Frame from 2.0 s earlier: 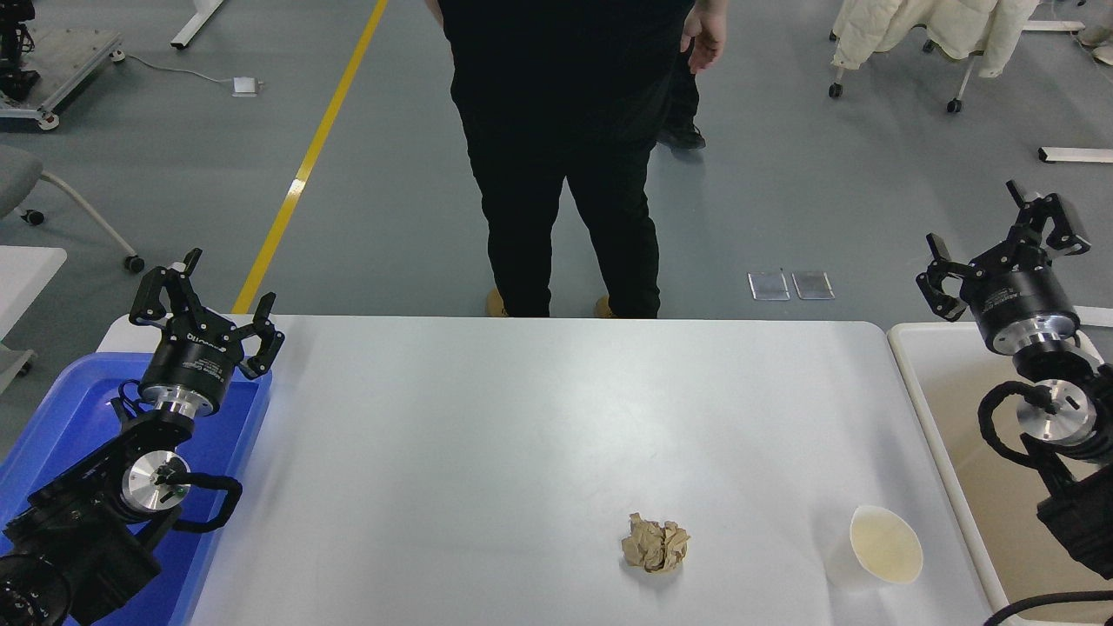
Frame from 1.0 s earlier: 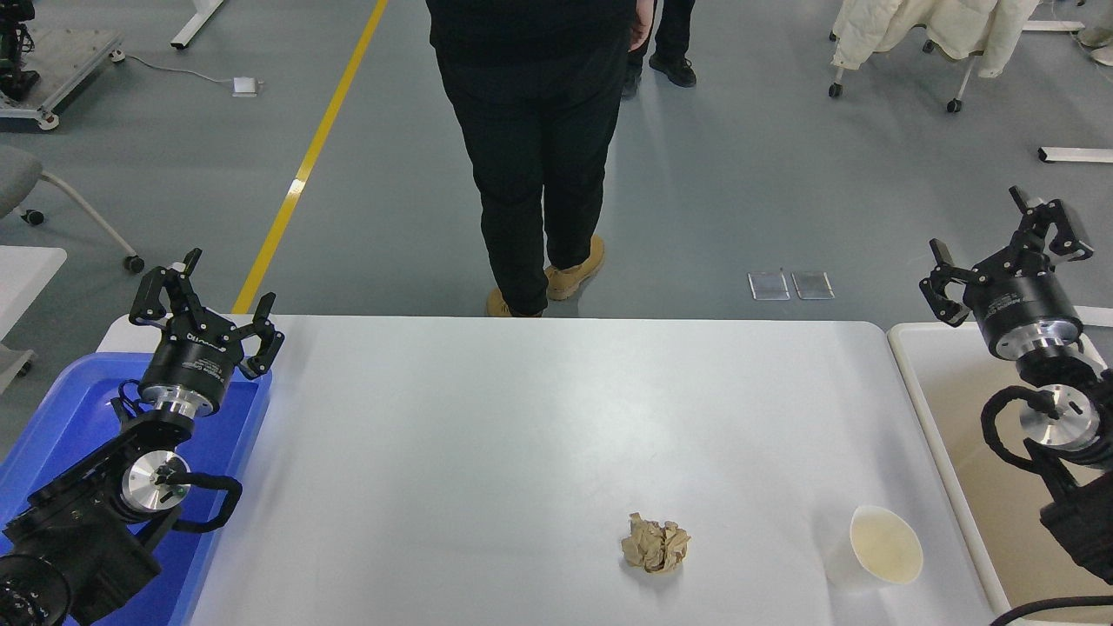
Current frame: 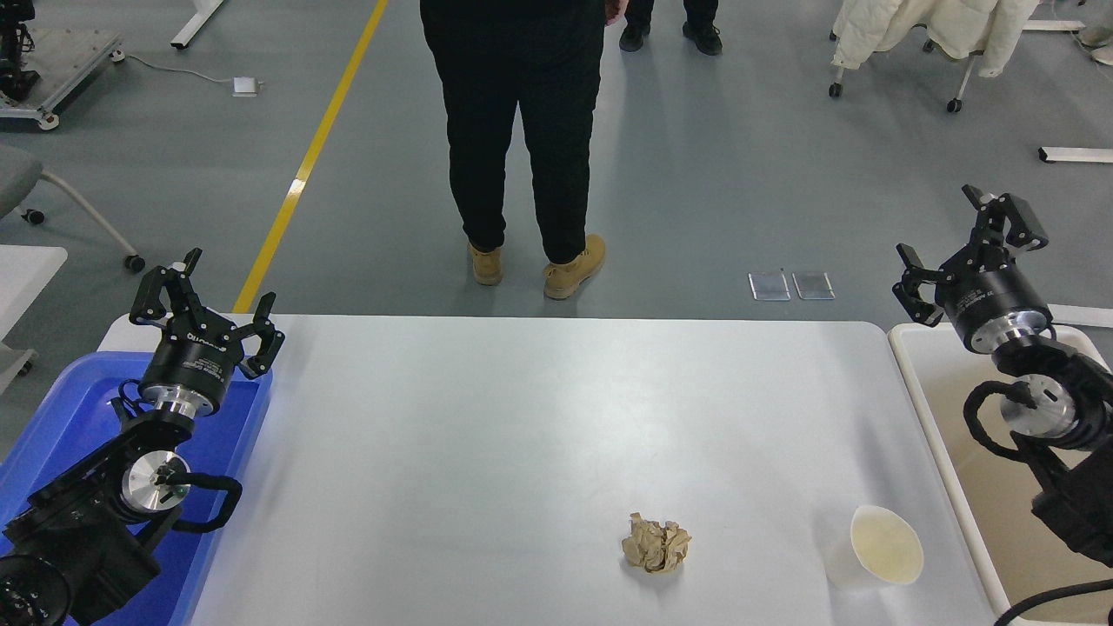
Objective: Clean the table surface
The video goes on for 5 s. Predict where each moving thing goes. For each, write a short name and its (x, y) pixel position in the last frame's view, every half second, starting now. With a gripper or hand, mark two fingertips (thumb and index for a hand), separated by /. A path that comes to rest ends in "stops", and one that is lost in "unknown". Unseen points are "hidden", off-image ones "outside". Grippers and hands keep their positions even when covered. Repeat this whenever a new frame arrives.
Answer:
white paper cup: (876, 548) (876, 548) (876, 548) (876, 548) (876, 548) (876, 548) (875, 548) (880, 545) (865, 459) (902, 290) (1023, 179)
right gripper: (901, 247)/(969, 188) (919, 231)/(956, 190) (933, 288)/(946, 284) (925, 419)/(937, 422) (882, 496)/(902, 502) (865, 534)/(887, 544) (879, 537)/(899, 550) (892, 538)/(911, 551) (887, 455)/(904, 468) (940, 294)/(946, 309) (1057, 191)/(1059, 207)

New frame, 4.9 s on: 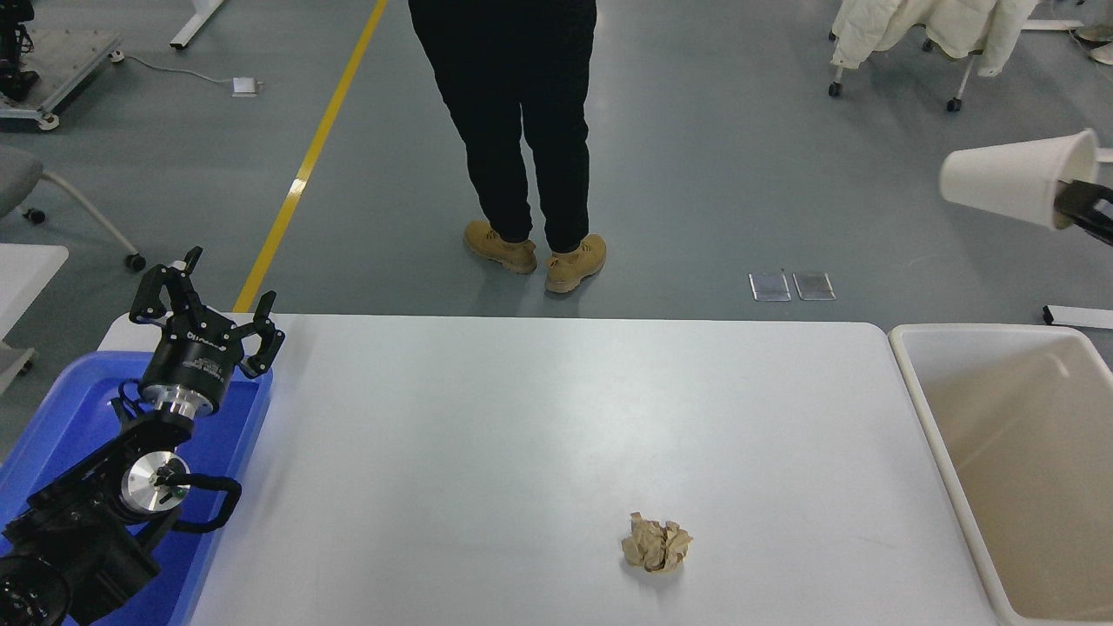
white paper cup: (1023, 179) hidden hidden hidden (1054, 496) hidden hidden hidden hidden hidden hidden
right gripper: (1057, 191)/(1059, 207) outside outside outside (1080, 441)/(1098, 431) outside outside (1052, 127)/(1111, 153) (966, 245)/(1031, 205) (957, 270)/(1022, 210) (965, 234)/(1007, 166)
human hand on the left: outside outside (382, 5)/(376, 14) (358, 13)/(354, 30) (344, 17)/(341, 40) outside outside outside (391, 24)/(383, 35) outside (410, 16)/(402, 24)

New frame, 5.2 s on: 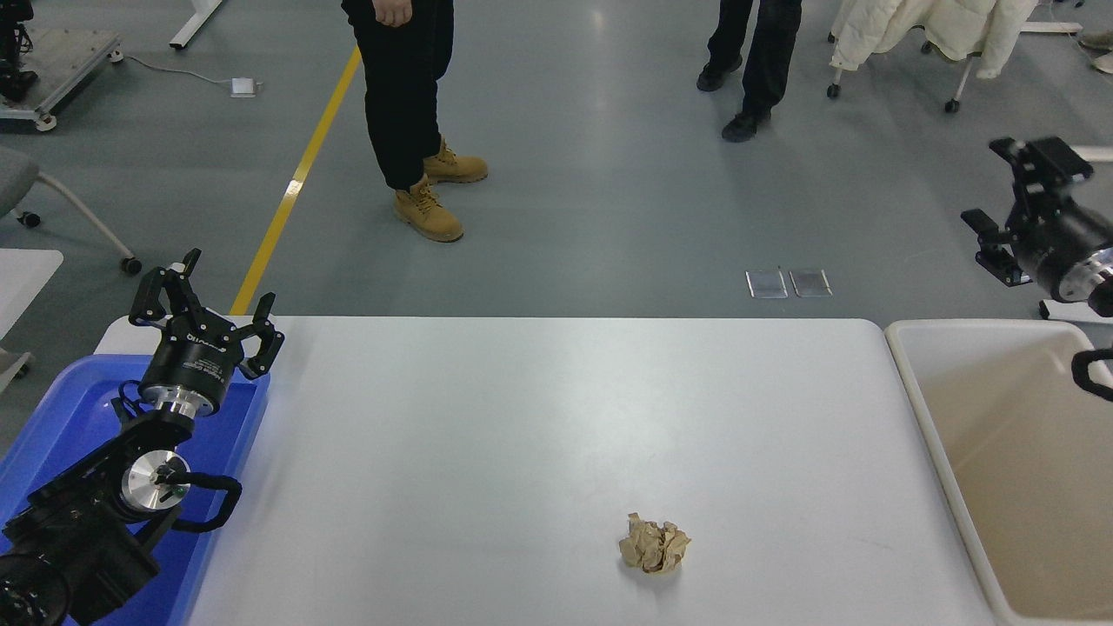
crumpled brown paper ball: (656, 544) (656, 544) (656, 544) (656, 544) (656, 544) (655, 544) (653, 542) (657, 530) (652, 499) (634, 338) (760, 118)
right gripper: (967, 216)/(996, 144) (791, 174)/(812, 163) (672, 362)/(687, 373) (665, 508)/(686, 521) (632, 546)/(651, 566) (637, 541)/(648, 569) (652, 524)/(646, 570) (661, 514)/(661, 557) (648, 493)/(661, 514) (621, 336)/(647, 345) (748, 105)/(774, 110)
human hand on the left: (410, 16)/(402, 24) (434, 2)/(426, 9) (425, 6)/(414, 14) (424, 2)/(414, 10) (417, 6)/(407, 14) (416, 7)/(406, 16) (419, 7)/(409, 16) (419, 7)/(408, 16) (418, 7)/(408, 16) (417, 6)/(407, 14) (391, 4)/(383, 13)

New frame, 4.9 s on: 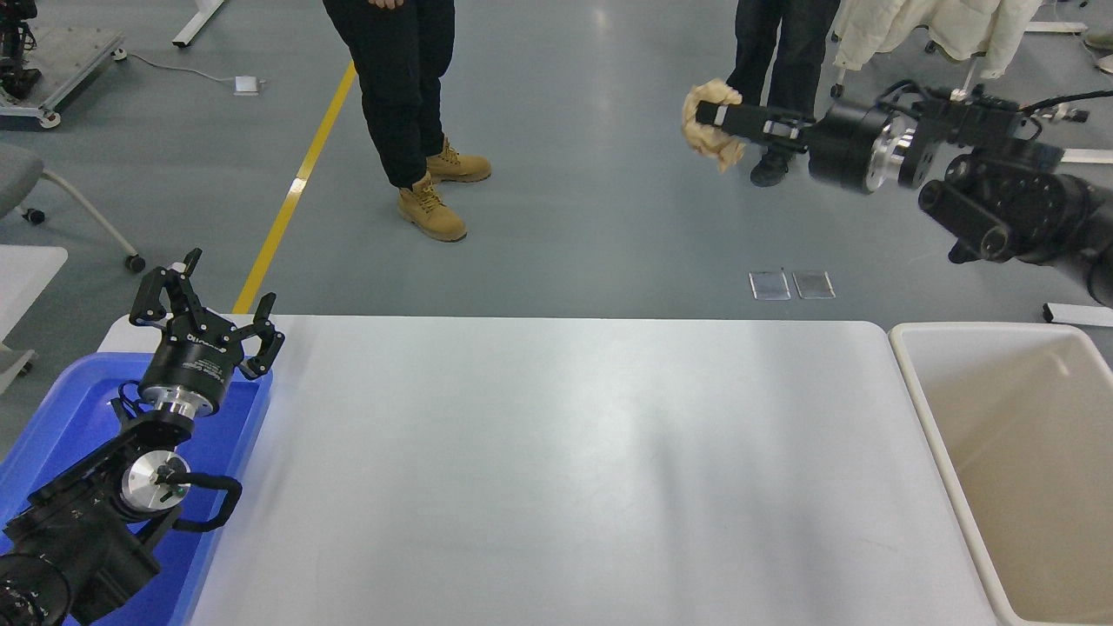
crumpled brown paper ball: (713, 123) (952, 96) hidden (1110, 463) (1092, 470) (1078, 475) hidden hidden hidden hidden hidden
right gripper: (699, 111)/(725, 120) (945, 80)/(973, 70) outside (1094, 424)/(1110, 456) (1068, 436)/(1087, 445) (1048, 430)/(1068, 423) (1058, 366)/(1075, 359) (1092, 215)/(1110, 209) (1076, 99)/(1111, 96) (1008, 117)/(1090, 91) (965, 193)/(1064, 136)
human hand on the left: (402, 2)/(393, 9) (346, 15)/(340, 29) (323, 45)/(318, 62) (351, 51)/(345, 68) (390, 49)/(385, 68) (399, 63)/(395, 81) (403, 77)/(399, 94) (418, 79)/(414, 96) (441, 96)/(436, 114) (504, 160)/(498, 177) (591, 190)/(586, 205)
human hand on the right: outside outside outside (511, 36)/(518, 52) (524, 39)/(531, 52) (526, 37)/(530, 48) (517, 31)/(520, 44) (532, 34)/(534, 48) (568, 50)/(570, 63) (622, 80)/(625, 96) (657, 97)/(659, 115)

